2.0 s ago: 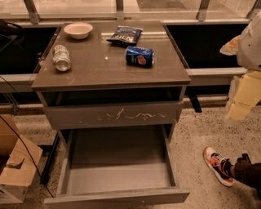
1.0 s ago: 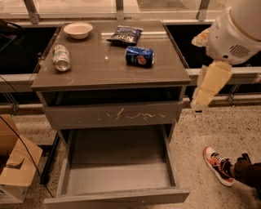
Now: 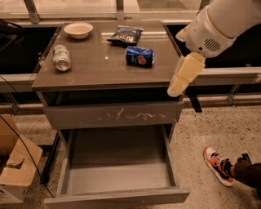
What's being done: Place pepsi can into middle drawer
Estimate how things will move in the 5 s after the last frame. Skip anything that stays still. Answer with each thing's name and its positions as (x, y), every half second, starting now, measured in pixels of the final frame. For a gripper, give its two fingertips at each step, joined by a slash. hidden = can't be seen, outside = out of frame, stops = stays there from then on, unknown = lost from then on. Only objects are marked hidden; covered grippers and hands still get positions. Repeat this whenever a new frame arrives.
robot gripper with yellow fingers: (172, 94)/(177, 37) (152, 82)/(159, 29) (141, 73)/(150, 27) (134, 68)/(146, 28) (133, 67)/(145, 31) (133, 67)/(147, 33) (134, 66)/(148, 34) (134, 67)/(147, 41) (135, 66)/(143, 48) (137, 64)/(142, 51) (139, 65)/(144, 49)

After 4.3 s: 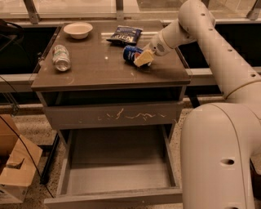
blue pepsi can: (137, 56) (139, 55) (140, 54) (142, 61) (144, 84) (142, 112) (139, 127) (138, 129) (135, 136) (129, 149) (124, 158)
robot gripper with yellow fingers: (136, 64)/(141, 51) (139, 65)/(143, 49) (141, 65)/(146, 47) (144, 74)/(148, 53) (148, 98)/(150, 76) (145, 124)/(148, 104) (141, 137)/(145, 120) (140, 139)/(144, 122) (137, 146)/(141, 130) (130, 158)/(135, 144) (124, 165)/(130, 153)

